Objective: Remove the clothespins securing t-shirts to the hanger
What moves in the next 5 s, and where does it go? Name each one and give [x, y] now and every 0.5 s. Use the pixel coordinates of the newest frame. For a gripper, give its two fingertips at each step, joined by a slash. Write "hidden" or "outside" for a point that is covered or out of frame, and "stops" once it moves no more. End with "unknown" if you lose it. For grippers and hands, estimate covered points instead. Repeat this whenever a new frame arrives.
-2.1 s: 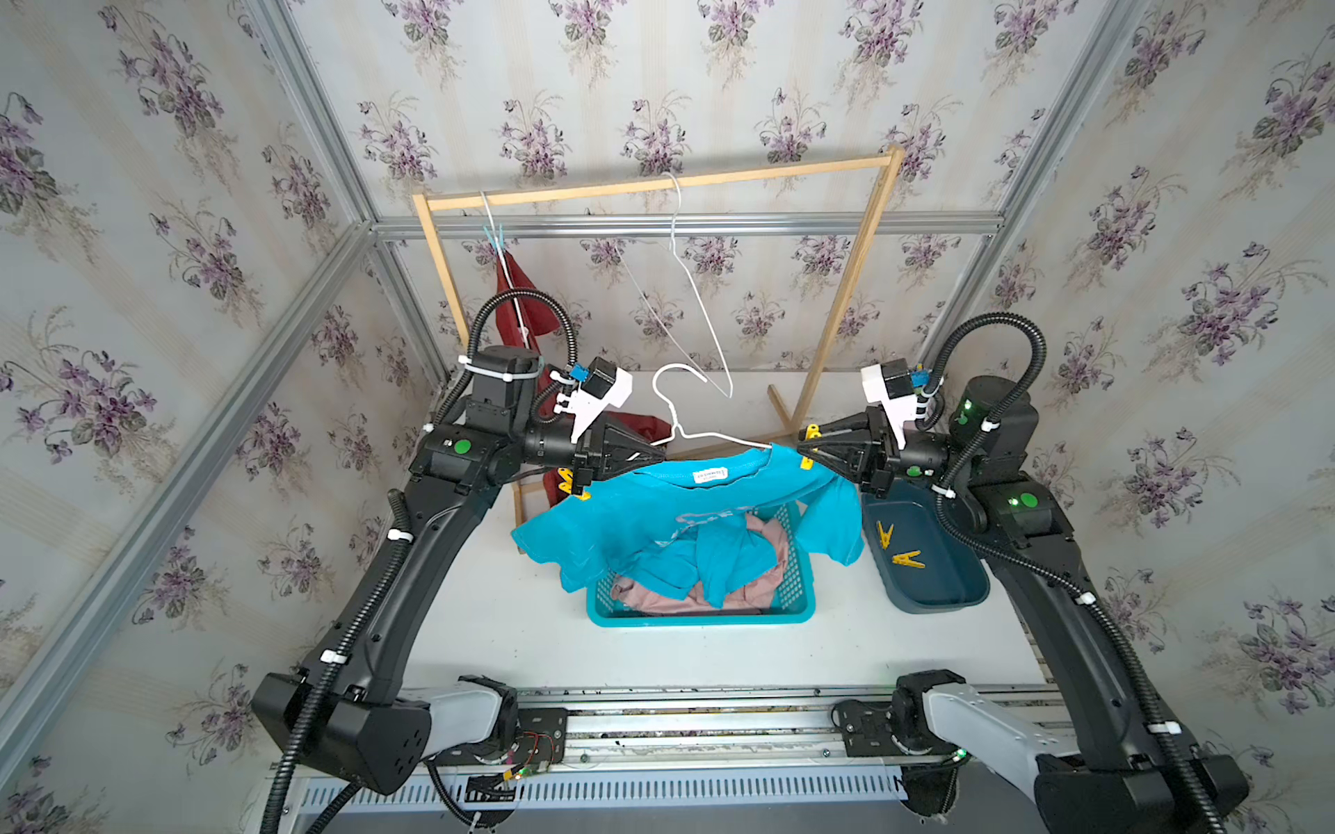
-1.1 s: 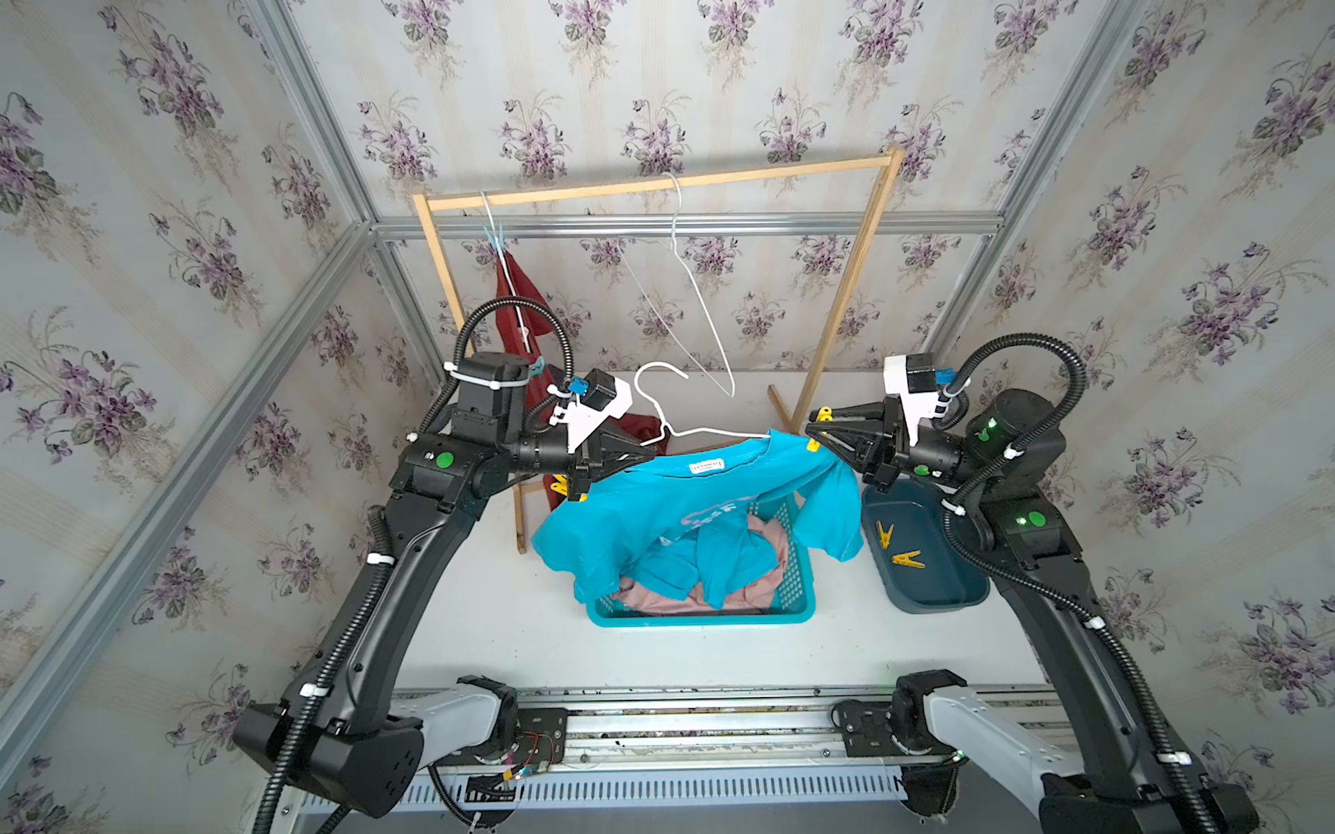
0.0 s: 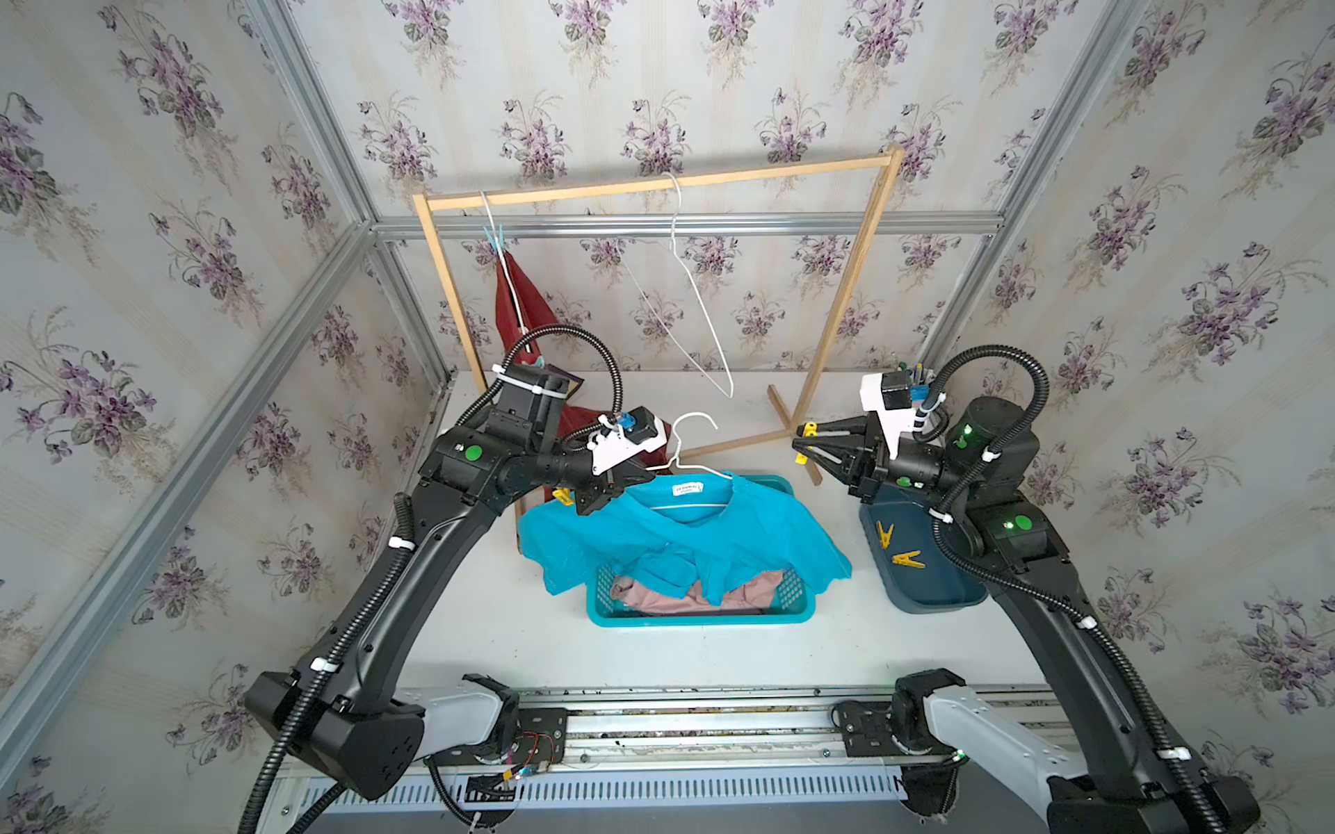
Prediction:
white wire hanger: [672, 477] [676, 472] [693, 465] [695, 467] [697, 461] [690, 460] [695, 475] [713, 496] [713, 488] [715, 494] [721, 502]
yellow clothespin: [805, 444] [820, 436] hidden [899, 540] [899, 540] [899, 540] hidden hidden hidden hidden hidden
yellow clothespin: [565, 496] [566, 492] [577, 493] [576, 496] [578, 497] [574, 507] [581, 513] [601, 513] [599, 509] [607, 507] [609, 514]
robot's left gripper: [657, 470]/[657, 470] [659, 462]/[659, 462] [675, 460]/[675, 460] [675, 465]/[675, 466] [674, 464]/[675, 465] [677, 453]/[678, 454] [674, 477]/[674, 478] [698, 487]/[698, 488] [696, 480]/[697, 484] [644, 436]/[658, 476] [621, 475]/[631, 517]
robot's right gripper: [796, 440]/[798, 432] [839, 421]/[845, 418] [900, 509]/[908, 512] [901, 500]/[934, 515] [844, 439]/[870, 440] [829, 412]/[853, 400] [752, 445]/[767, 413] [724, 499]/[736, 466] [727, 481]/[728, 477] [731, 489]/[731, 487] [743, 506]/[743, 503]

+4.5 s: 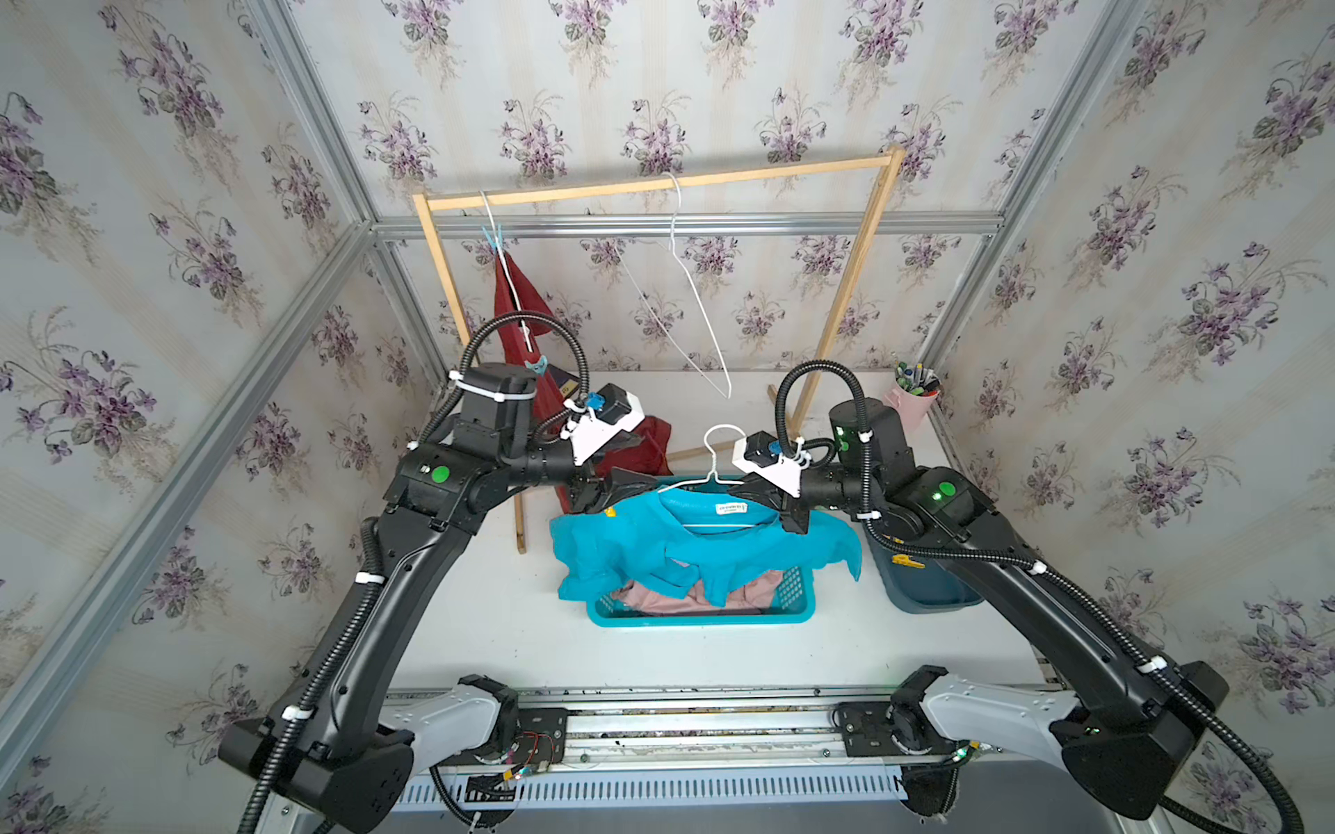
white wire hanger: [715, 494] [721, 502] [726, 510] [730, 517] [730, 515] [730, 513] [729, 512] [723, 509] [710, 505] [706, 515] [705, 527]
yellow clothespin: [607, 507] [609, 514] [611, 521] [613, 528] [613, 529] [613, 531] [612, 529] [611, 524] [609, 520] [627, 519] [650, 519]
robot's left gripper: [645, 437]/[658, 477] [621, 475]/[631, 517] [617, 499]/[622, 539] [621, 507]/[624, 537] [622, 511]/[625, 536] [622, 518]/[624, 528] [622, 516]/[623, 525] [619, 510]/[620, 519] [618, 504]/[619, 515] [617, 507]/[619, 517] [643, 505]/[644, 515]
robot's right gripper: [731, 489]/[731, 487] [743, 506]/[743, 503] [747, 511]/[747, 509] [745, 512]/[745, 509] [744, 510]/[744, 507] [743, 508]/[743, 506] [743, 506]/[743, 503] [742, 503]/[743, 501] [728, 501]/[728, 499] [710, 530]/[719, 510] [731, 492]/[754, 465]

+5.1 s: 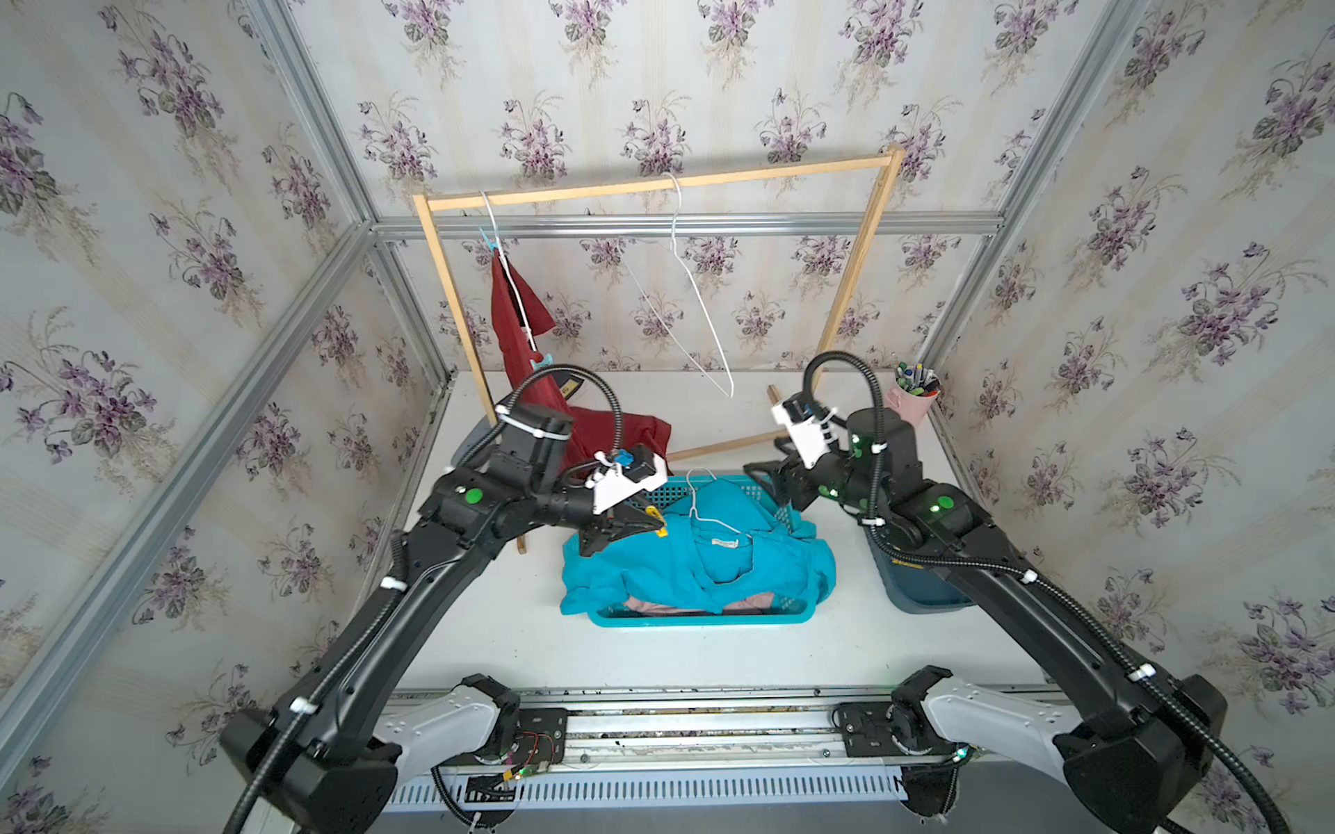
white wire hanger: [705, 530] [705, 530] [705, 530] [705, 530] [705, 530] [705, 530] [705, 530] [695, 520] [678, 505] [662, 483] [658, 467]
yellow clothespin: [655, 519] hidden hidden [891, 545] [891, 550] [891, 550] hidden hidden hidden hidden hidden
robot's left gripper: [666, 508]/[668, 518] [851, 503]/[853, 511] [884, 480]/[888, 487] [907, 505]/[921, 527] [891, 465]/[910, 494] [733, 449]/[757, 465] [685, 486]/[701, 488] [699, 481]/[699, 481] [687, 450]/[689, 451] [680, 425]/[681, 425] [677, 416]/[679, 417]
robot's right gripper: [748, 466]/[776, 444] [898, 455]/[932, 471] [907, 486]/[941, 503] [944, 478]/[982, 499] [923, 464]/[954, 480] [767, 470]/[786, 468] [754, 482]/[773, 479] [756, 485]/[775, 480] [747, 481]/[765, 459] [701, 515]/[708, 482] [706, 480]/[707, 476]

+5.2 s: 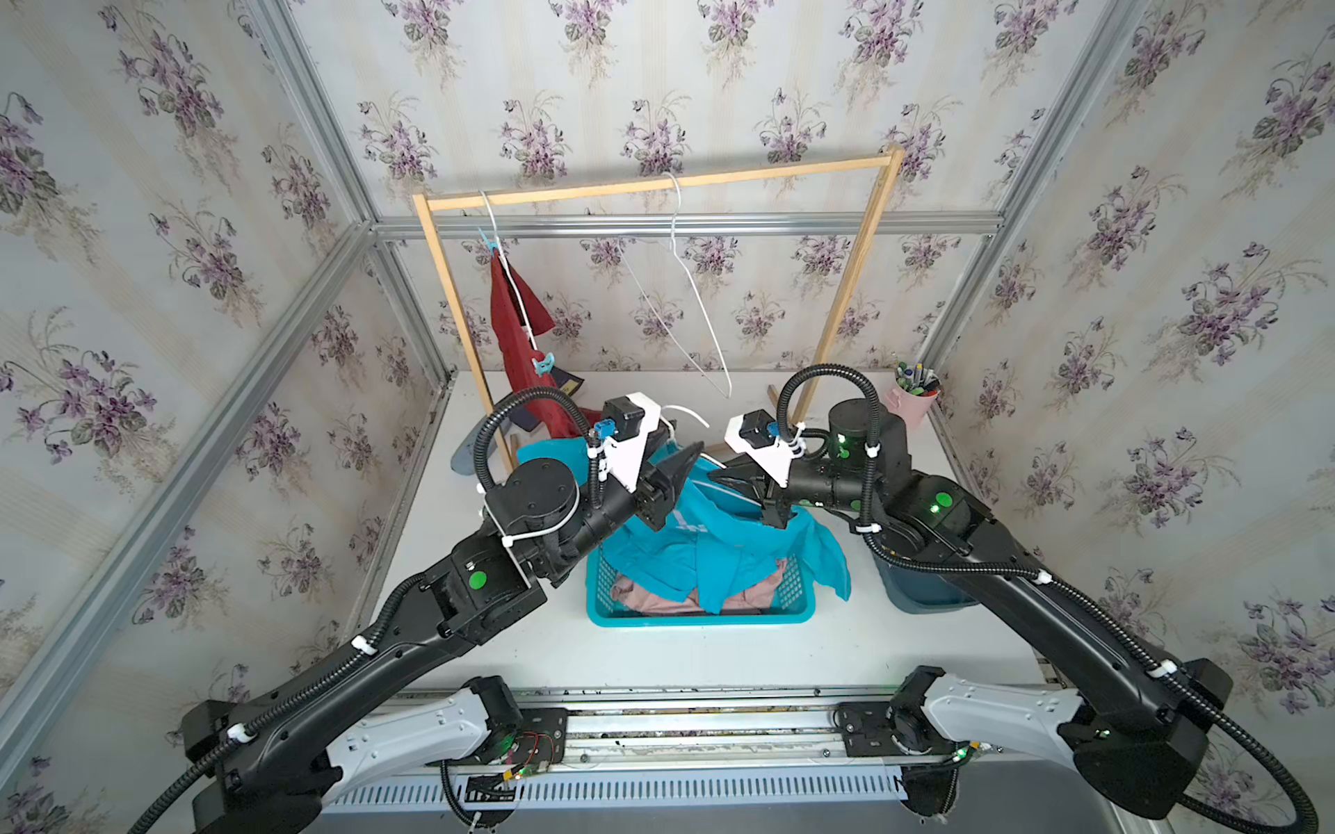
turquoise t-shirt: [688, 525] [697, 521] [686, 528] [668, 530] [657, 530] [649, 526] [643, 522] [645, 522] [643, 519] stops
white wire hanger: [659, 463] [665, 459] [655, 467] [637, 466] [624, 463] [615, 461] [608, 457] [616, 454] [615, 450] [603, 452] [603, 438]
robot's left gripper: [679, 419]/[704, 437] [628, 441]/[653, 479] [654, 443]/[668, 477] [658, 459]/[659, 461] [632, 442]/[633, 444] [617, 456]/[618, 457] [622, 439]/[623, 440] [631, 435]/[632, 436] [632, 430]/[633, 432] [613, 439]/[614, 440] [613, 425]/[614, 426]
robot's right gripper: [710, 473]/[711, 470] [707, 467]/[708, 465] [694, 477]/[694, 474] [681, 489]/[682, 467] [712, 470]/[734, 425] [741, 474]/[771, 434] [767, 485]/[798, 453] [757, 479]/[777, 451] [756, 465]/[758, 463] [787, 453]/[788, 453] [796, 453]/[797, 453]

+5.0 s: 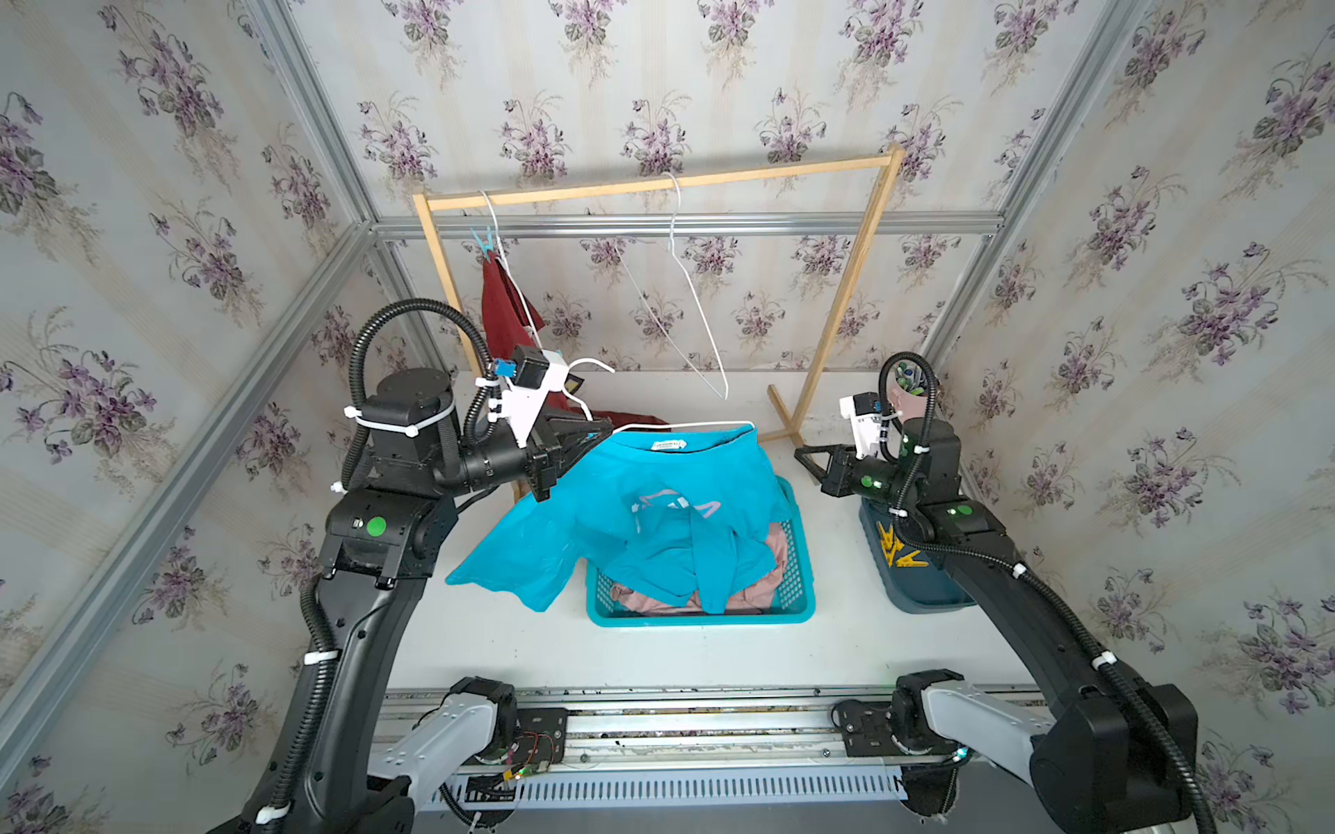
turquoise t-shirt: [636, 513] [640, 512] [644, 511] [650, 511] [665, 511] [672, 517] [678, 528] [674, 530] [676, 533] stops
white wire hanger: [603, 438] [610, 432] [616, 426] [632, 421] [685, 421] [695, 423] [690, 440] [699, 457] [711, 466] [724, 474] [737, 482]
robot's left gripper: [613, 425]/[614, 426] [617, 424]/[618, 425] [619, 419]/[620, 421] [635, 403]/[636, 404] [688, 393]/[689, 395] [696, 397]/[697, 399] [704, 414]/[705, 415] [709, 432]/[709, 434] [717, 436]/[718, 438] [731, 431]/[735, 446] [713, 415]/[724, 448]
robot's right gripper: [796, 453]/[797, 453] [753, 483]/[771, 457] [742, 465]/[744, 463] [732, 480]/[733, 478] [698, 521]/[699, 520] [713, 526]/[730, 500] [734, 457]/[758, 424] [728, 444]/[740, 422] [739, 450]/[743, 442] [768, 449]/[769, 446] [777, 477]/[779, 475]

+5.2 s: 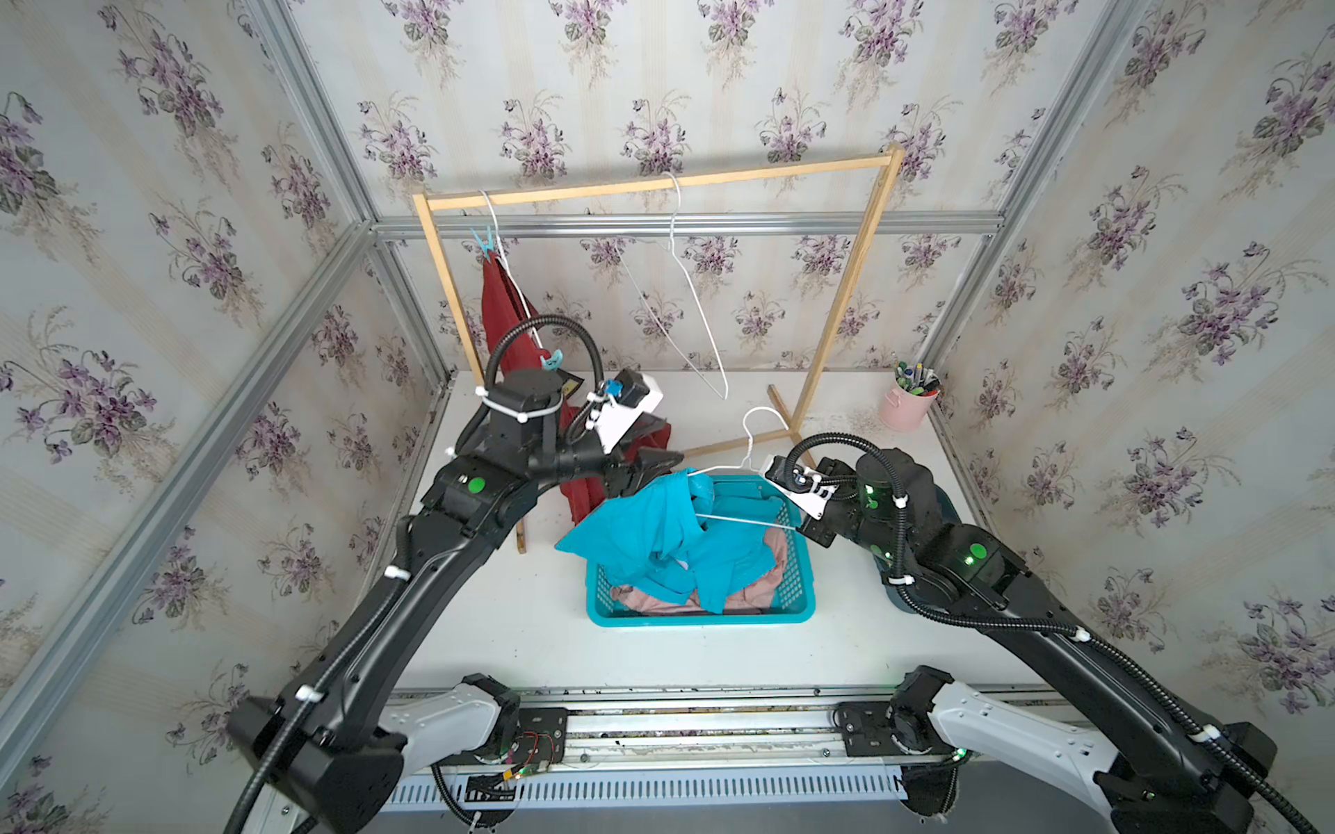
white wire hanger: [743, 482] [760, 477] [776, 471] [800, 462] [828, 449] [832, 446] [802, 458] [768, 476] [749, 488] [724, 489] [694, 478]
robot's left gripper: [669, 419]/[686, 452] [633, 481]/[651, 511] [652, 496]/[656, 503] [658, 481]/[665, 493] [685, 506]/[692, 518] [699, 538]/[712, 559] [674, 486]/[693, 523] [688, 466]/[701, 501] [683, 484]/[692, 508] [685, 502]/[686, 503] [660, 500]/[660, 501]
robot's right gripper: [779, 479]/[780, 477] [784, 485]/[785, 483] [812, 470]/[813, 468] [859, 458]/[861, 456] [883, 459]/[885, 457] [891, 455]/[893, 454] [869, 453]/[871, 451] [804, 477]/[805, 475] [788, 482]/[790, 479] [789, 479]/[790, 476] [777, 484]/[803, 441]

